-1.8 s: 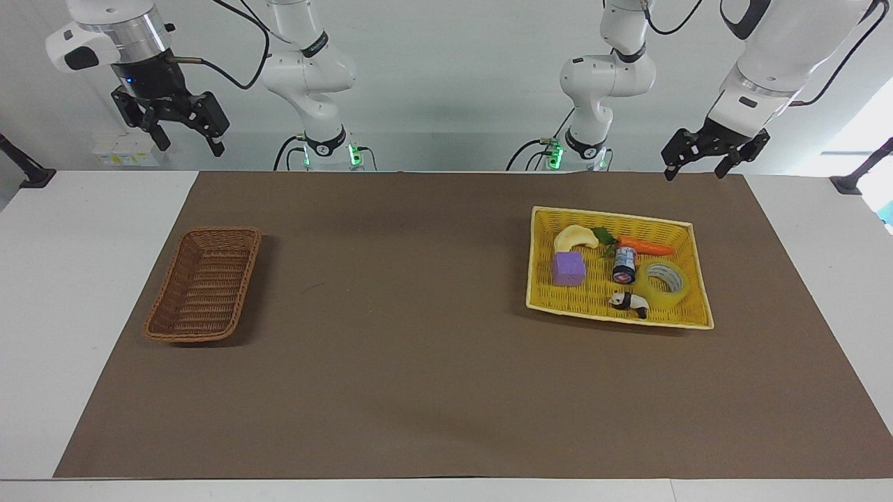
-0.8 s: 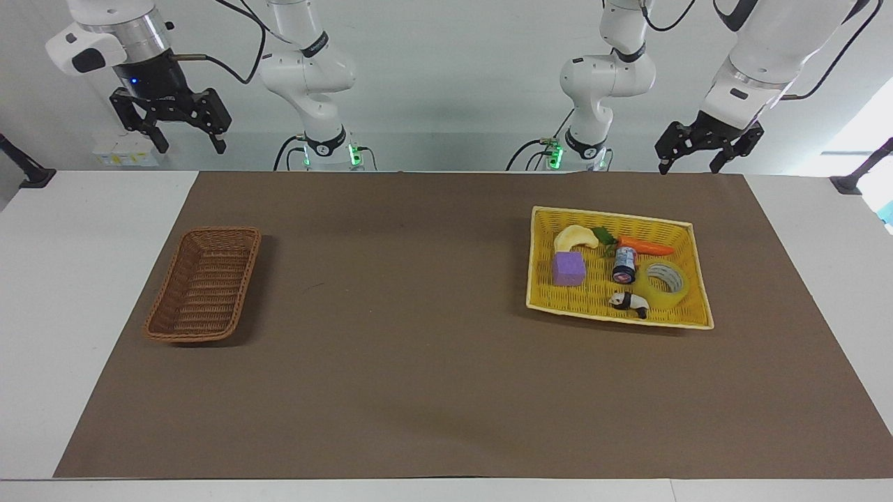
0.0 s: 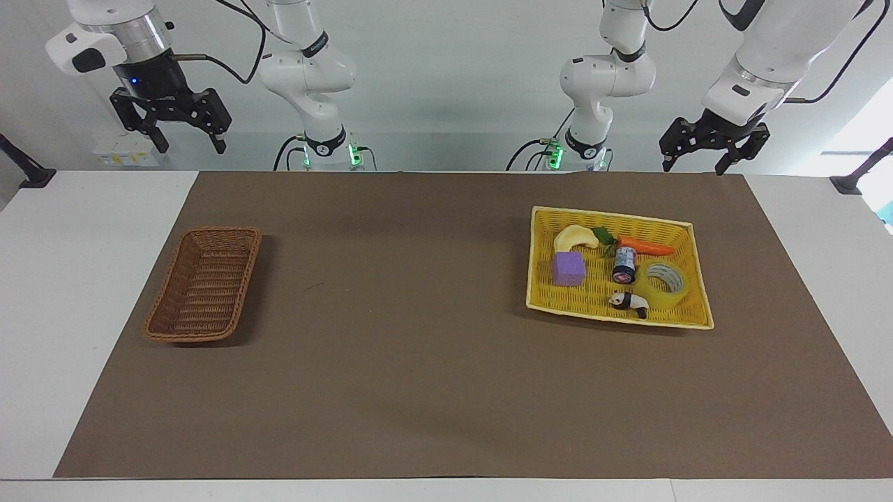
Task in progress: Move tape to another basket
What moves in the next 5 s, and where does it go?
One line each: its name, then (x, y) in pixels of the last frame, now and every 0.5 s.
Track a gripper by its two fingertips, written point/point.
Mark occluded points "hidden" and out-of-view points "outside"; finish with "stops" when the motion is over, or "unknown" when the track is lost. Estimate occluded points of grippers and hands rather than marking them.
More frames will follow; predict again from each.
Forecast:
robot's left gripper: (668, 168)/(717, 170) (672, 168)/(721, 178) (664, 195)/(710, 213) (663, 215)/(705, 235) (660, 229)/(698, 251) (654, 238)/(693, 248) (653, 253)/(683, 242) (655, 259)/(677, 240) (659, 276)/(672, 253) (663, 277)/(672, 260) (658, 274)/(661, 268)

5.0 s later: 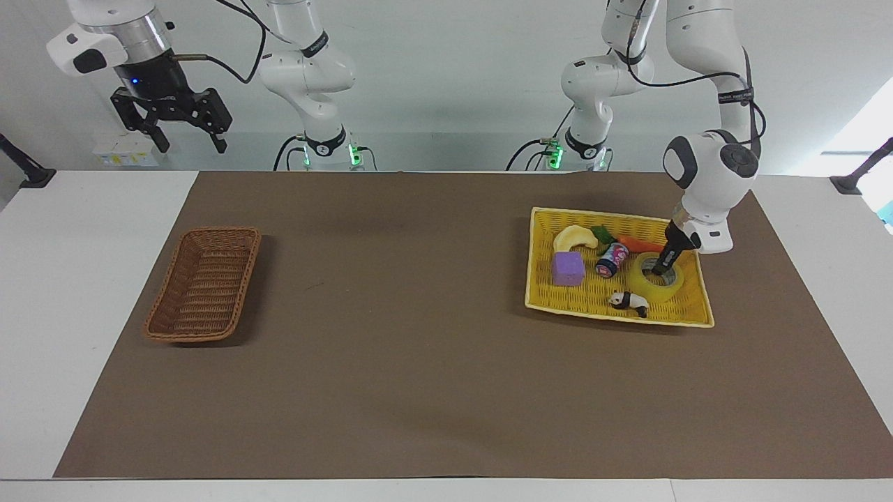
yellow tape roll: (654, 278) (640, 270) (614, 260) (519, 235) (449, 200) (415, 178) (407, 177) (403, 176) (380, 196) (347, 217) (279, 236)
robot's left gripper: (658, 274)/(661, 268) (671, 262)/(675, 256) (624, 260)/(631, 256) (530, 239)/(539, 237) (463, 210)/(471, 211) (425, 190)/(434, 192) (419, 190)/(428, 193) (410, 187)/(419, 189) (398, 178)/(421, 185) (423, 177)/(454, 183) (507, 220)/(541, 217)
robot's right gripper: (168, 148)/(221, 149) (193, 163)/(246, 161) (274, 157)/(322, 152) (330, 154)/(375, 145) (351, 188)/(390, 176) (385, 215)/(417, 197) (377, 194)/(405, 170) (383, 191)/(405, 171) (389, 192)/(390, 191) (374, 205)/(374, 205) (294, 231)/(294, 231)

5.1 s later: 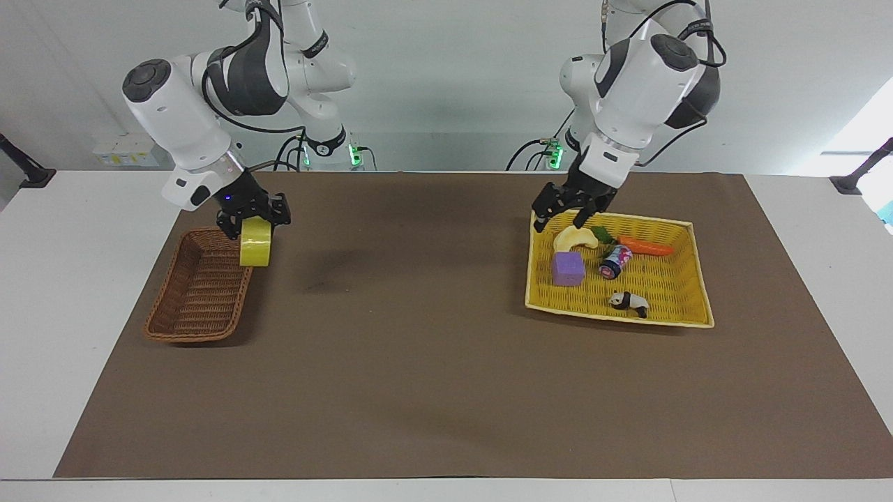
yellow tape roll: (255, 241) (207, 261) (184, 290) (196, 292) (201, 290) (214, 286) stops
robot's left gripper: (533, 228)/(569, 225) (631, 219)/(674, 219) (663, 180)/(709, 179) (679, 182)/(724, 179) (681, 182)/(727, 181) (683, 167)/(731, 168) (695, 164)/(744, 165) stops
robot's right gripper: (277, 236)/(277, 236) (201, 268)/(201, 268) (203, 288)/(203, 288) (214, 287)/(214, 287) (197, 288)/(223, 278) (193, 281)/(238, 270) (212, 279)/(260, 276) (192, 222)/(241, 227) (160, 152)/(212, 159) (168, 145)/(219, 151) (195, 139)/(244, 141)

